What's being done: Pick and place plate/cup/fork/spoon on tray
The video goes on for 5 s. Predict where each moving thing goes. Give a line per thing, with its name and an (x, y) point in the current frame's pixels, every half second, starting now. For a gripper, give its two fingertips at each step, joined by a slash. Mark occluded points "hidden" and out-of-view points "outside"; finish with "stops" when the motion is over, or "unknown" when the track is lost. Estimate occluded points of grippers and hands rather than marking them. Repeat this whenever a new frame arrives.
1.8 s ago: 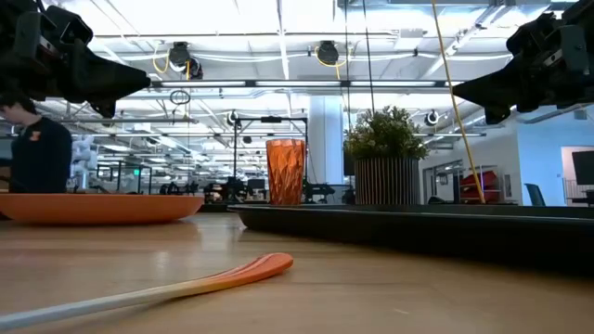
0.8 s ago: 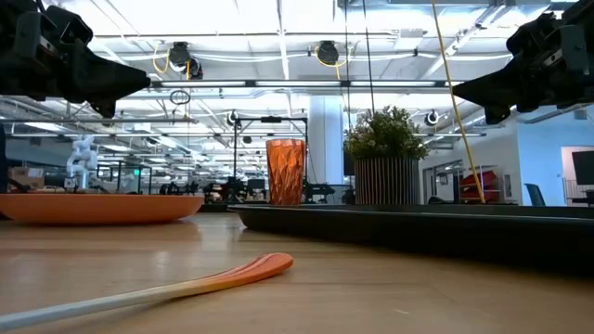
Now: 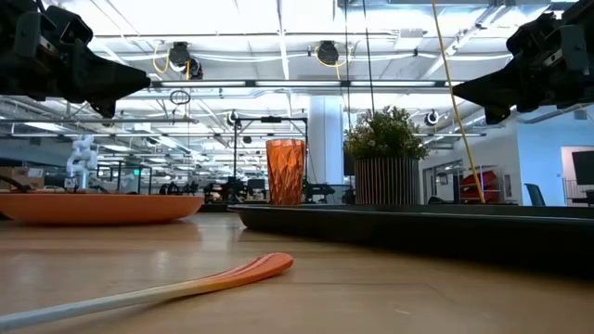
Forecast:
orange plate: (97, 208) (97, 208) (97, 208) (97, 208) (97, 208) (97, 208) (97, 208) (97, 208) (97, 208) (97, 208) (184, 162)
robot's left gripper: (151, 82)/(147, 77) (151, 82)/(147, 77) (151, 82)/(147, 77) (151, 82)/(147, 77) (147, 37)/(142, 27) (154, 53)/(151, 44) (173, 70)/(173, 64) (122, 147)/(116, 143) (110, 195)/(98, 196) (129, 215)/(120, 222) (157, 187)/(157, 187)
robot's right gripper: (456, 95)/(456, 95) (456, 95)/(456, 95) (456, 95)/(456, 95) (456, 92)/(456, 92) (459, 37)/(459, 37) (459, 32)/(459, 32) outside (442, 19)/(446, 22) stops

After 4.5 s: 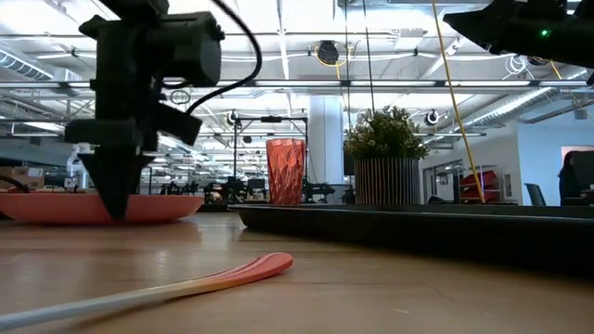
orange plate: (97, 208) (184, 162) (283, 138) (388, 128) (459, 148) (473, 195) (471, 205) (471, 205) (471, 205) (428, 205) (393, 205)
black tray: (427, 232) (427, 232) (427, 232) (427, 232) (427, 232) (427, 232) (427, 232) (427, 232) (427, 232) (418, 233) (392, 236)
robot's left gripper: (129, 215)/(120, 222) (157, 187)/(157, 187) (280, 86)/(280, 86) (380, 99)/(380, 99) (404, 154)/(403, 155) (405, 194)/(402, 196) (369, 165)/(362, 170) (297, 176)/(297, 178) (300, 198)/(302, 199) (285, 220)/(285, 223) (252, 224)/(254, 227)
robot's right gripper: (442, 21)/(445, 25) (445, 21)/(450, 25) (452, 14)/(457, 19) (450, 18)/(454, 25) (474, 68)/(485, 71) (467, 56)/(476, 60) (470, 53)/(479, 57) stops

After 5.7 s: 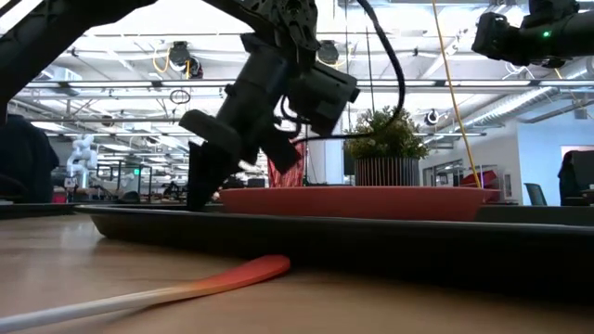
orange plate: (353, 204) (353, 204) (352, 204) (350, 204) (336, 204) (291, 203) (286, 202) (282, 202) stops
black tray: (353, 241) (353, 241) (352, 241) (350, 242) (339, 243) (313, 237) (311, 229) (308, 228) stops
white and orange utensil: (153, 296) (153, 296) (153, 296) (153, 296) (150, 297) (135, 302) stops
robot's left gripper: (194, 204)/(189, 205) (304, 136)/(301, 139) (320, 176)/(316, 179) (319, 196)/(310, 202) (293, 213)/(288, 215) (251, 210)/(249, 212) (222, 204)/(222, 205) (205, 201)/(205, 201) (208, 197)/(206, 198) (226, 167)/(225, 168) (258, 178)/(256, 180)

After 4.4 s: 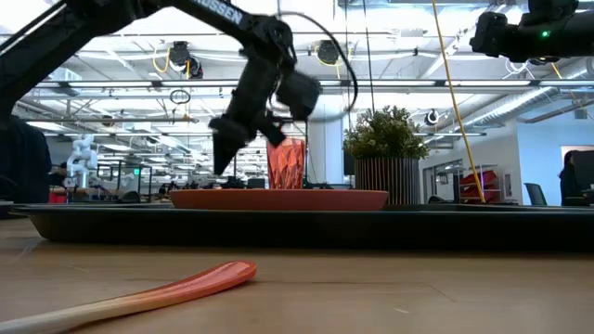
robot's left gripper: (218, 172)/(217, 172) (260, 177)/(258, 179) (242, 207)/(238, 210) (223, 214)/(222, 215) (227, 214)/(225, 216) (231, 214)/(228, 216) (230, 215)/(228, 217) (239, 178)/(234, 182) (325, 37)/(334, 31) (315, 2)/outside outside
robot's right gripper: (468, 45)/(477, 47) (467, 44)/(477, 46) (466, 45)/(476, 47) (466, 45)/(475, 47) (466, 46)/(475, 48) (466, 46)/(475, 48) (465, 46)/(475, 48) (465, 46)/(475, 48) (434, 51)/(441, 52) (417, 74)/(422, 80) (359, 104)/(363, 113)

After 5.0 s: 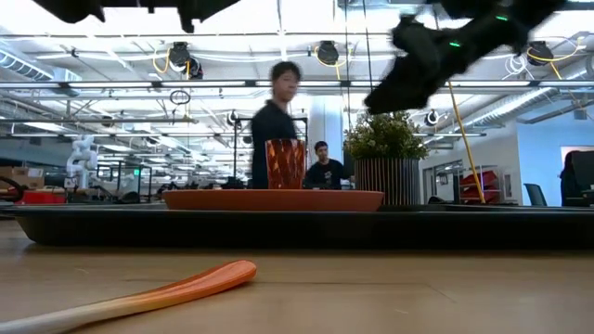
orange plate: (274, 202) (274, 202) (275, 202) (307, 202) (301, 202) stops
robot's left gripper: outside outside outside outside outside outside outside (166, 45)/(168, 36) (211, 83)/(220, 82) (260, 110)/(262, 114) (291, 130)/(287, 135)
robot's right gripper: (359, 104)/(363, 113) (345, 176)/(356, 178) (377, 200)/(387, 199) (394, 193)/(400, 191) (326, 97)/(336, 99) (285, 98)/(292, 96) (285, 147)/(292, 141) (285, 118)/(292, 115) (356, 96)/(362, 98) (393, 24)/(398, 31) (408, 49)/(412, 54)

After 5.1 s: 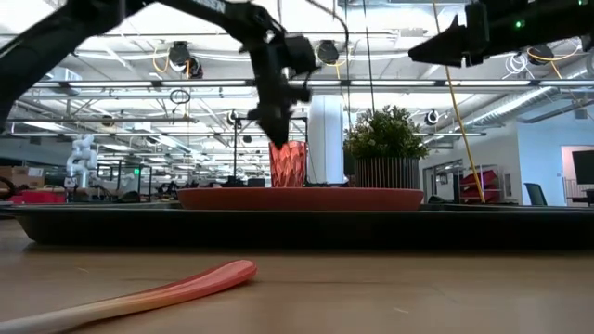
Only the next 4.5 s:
translucent orange cup: (288, 175) (271, 149) (253, 123) (245, 117) (210, 147) (194, 164) (197, 164) (200, 163) (203, 163) (208, 164)
robot's left gripper: (285, 145)/(279, 151) (264, 159)/(263, 161) (248, 112)/(248, 112) (237, 101)/(236, 100) (201, 124)/(200, 124) (187, 145)/(186, 144) (195, 147)/(193, 146) (189, 142)/(188, 142) (195, 141)/(194, 141) (202, 142)/(201, 142)
robot's right gripper: (409, 56)/(413, 61) (411, 75)/(417, 77) (418, 65)/(425, 67) (417, 56)/(425, 59) (417, 55)/(425, 59) stops

